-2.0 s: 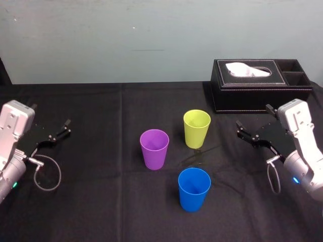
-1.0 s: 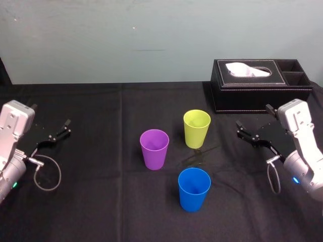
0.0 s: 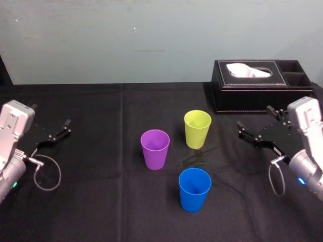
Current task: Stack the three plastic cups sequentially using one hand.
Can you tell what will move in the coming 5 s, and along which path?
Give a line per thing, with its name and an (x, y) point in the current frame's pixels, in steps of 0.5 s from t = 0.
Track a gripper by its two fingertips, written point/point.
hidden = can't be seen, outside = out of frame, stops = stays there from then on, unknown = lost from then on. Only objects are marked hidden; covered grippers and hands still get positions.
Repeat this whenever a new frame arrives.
robot's right gripper: (238, 121)/(265, 107) (246, 133)/(272, 117) (247, 163)/(268, 139) (234, 198)/(250, 170) (219, 213)/(232, 184) (207, 210)/(220, 182) (198, 205)/(212, 178) (186, 202)/(199, 175) (179, 201)/(193, 175) (181, 197)/(191, 177) (181, 197)/(192, 178)

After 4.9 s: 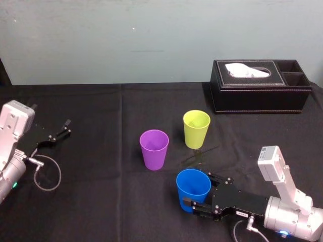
blue plastic cup: (193, 190) (201, 178) (211, 154) (214, 124) (208, 106) (203, 100) (200, 102) (199, 104) (198, 108) (197, 116) (197, 124)
robot's right gripper: (181, 197)/(191, 178) (184, 190)/(196, 172) (200, 159)/(214, 144) (201, 127)/(217, 113) (196, 106)/(211, 94) (189, 101)/(205, 90) (188, 103)/(203, 92) (187, 106)/(202, 95) (186, 110)/(201, 99) (185, 110)/(202, 99) (184, 112)/(204, 98)

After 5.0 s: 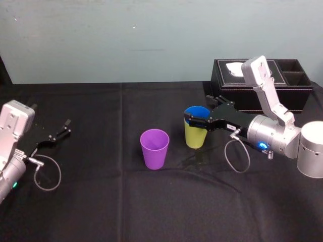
robot's right gripper: (184, 112)/(204, 98) (185, 121)/(205, 103) (185, 161)/(200, 138) (178, 178)/(192, 155) (166, 173)/(182, 150) (159, 166)/(175, 146) (154, 163)/(170, 143) (151, 159)/(167, 139) (144, 158)/(160, 138) (142, 157)/(156, 138) (143, 154)/(155, 140)

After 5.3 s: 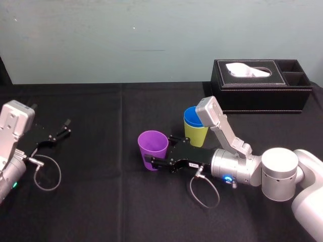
purple plastic cup: (153, 149) (154, 148) (168, 125) (185, 103) (195, 95) (198, 96) (199, 97) (199, 98) (199, 101) (199, 105) (198, 111)
robot's right gripper: (143, 155)/(155, 140) (145, 154)/(157, 139) (158, 131)/(171, 116) (174, 105)/(189, 91) (186, 96)/(201, 85) (189, 97)/(204, 87) (188, 98)/(203, 88) (188, 100)/(203, 89) (188, 103)/(203, 92) (188, 109)/(203, 98) (187, 111)/(205, 97)

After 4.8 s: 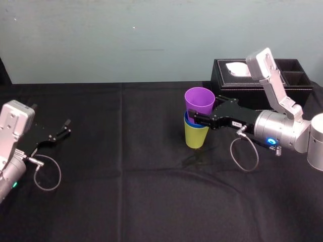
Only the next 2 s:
purple plastic cup: (199, 106) (198, 118) stops
robot's right gripper: (188, 109)/(203, 98) (186, 111)/(206, 96) (186, 112)/(205, 97) (212, 115)/(233, 99) (243, 122)/(264, 110)

